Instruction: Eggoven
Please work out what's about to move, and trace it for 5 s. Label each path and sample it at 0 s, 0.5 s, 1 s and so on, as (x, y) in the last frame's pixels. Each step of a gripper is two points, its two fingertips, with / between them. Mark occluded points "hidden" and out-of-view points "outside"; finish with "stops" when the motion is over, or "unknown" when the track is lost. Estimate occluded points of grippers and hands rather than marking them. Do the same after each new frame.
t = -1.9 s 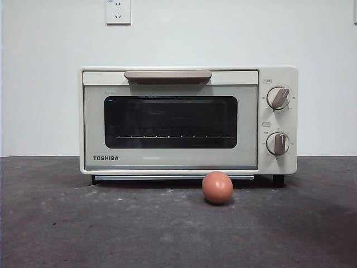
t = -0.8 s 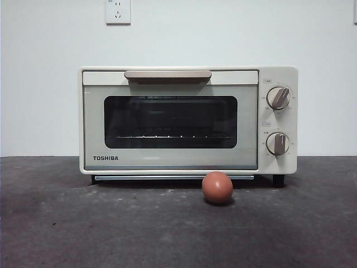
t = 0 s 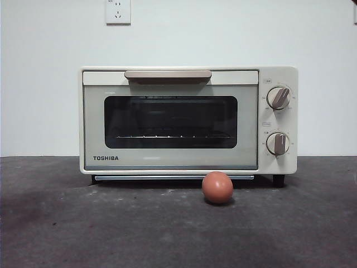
brown egg: (218, 188) (218, 188) (218, 188) (218, 188) (218, 188) (220, 168) (236, 68) (283, 6) (295, 0) (298, 0) (300, 0)
left gripper: outside outside outside outside outside outside (65, 16)/(68, 11) (122, 29)/(124, 25) (152, 59)/(155, 55) (161, 67)/(164, 64) (178, 91)/(182, 87)
right gripper: outside (253, 59)/(286, 84) (208, 124)/(244, 134) (195, 172)/(232, 175) (197, 194)/(233, 195) (199, 179)/(233, 178) (209, 75)/(246, 82) (254, 12)/(284, 28) (274, 0)/(298, 8) (277, 0)/(301, 7) (279, 0)/(303, 6)

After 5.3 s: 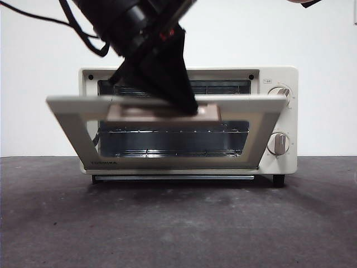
brown egg: (301, 0) (278, 2) (228, 75) (223, 117) (223, 127) (220, 130) stops
toaster oven door: (168, 130) (166, 190) (166, 187) stops
left gripper: (192, 114)/(197, 108) (166, 16)/(170, 11) outside outside (18, 7)/(23, 1) (18, 7)/(23, 1) (18, 7)/(23, 1) (18, 7)/(23, 1) (21, 13)/(26, 7) (36, 67)/(41, 62) (54, 162)/(58, 157)
right gripper: (280, 0)/(304, 7) (252, 2)/(282, 15) (207, 79)/(237, 86) (204, 123)/(233, 126) (204, 132)/(233, 136) (202, 135)/(230, 139) (200, 134)/(229, 138) (198, 131)/(229, 135) (200, 109)/(232, 115) (210, 71)/(235, 82) outside

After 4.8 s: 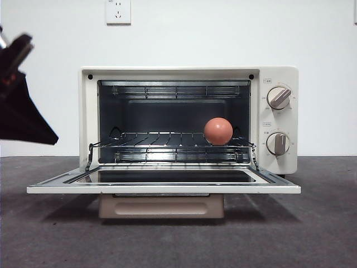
brown egg: (219, 132) (219, 132) (219, 119) (213, 125) stops
toaster oven door: (166, 186) (166, 186) (170, 137) (171, 120) stops
left gripper: (54, 143)/(57, 138) (55, 194)/(59, 190) (79, 157)/(81, 151) (93, 98)/(94, 94) (81, 73)/(83, 68) (32, 76)/(35, 69) (14, 60)/(18, 53) (13, 60)/(17, 53) (13, 59)/(17, 52) outside outside
right gripper: outside outside outside outside outside (304, 23)/(310, 31) (272, 48)/(276, 54) (274, 44)/(278, 51) stops

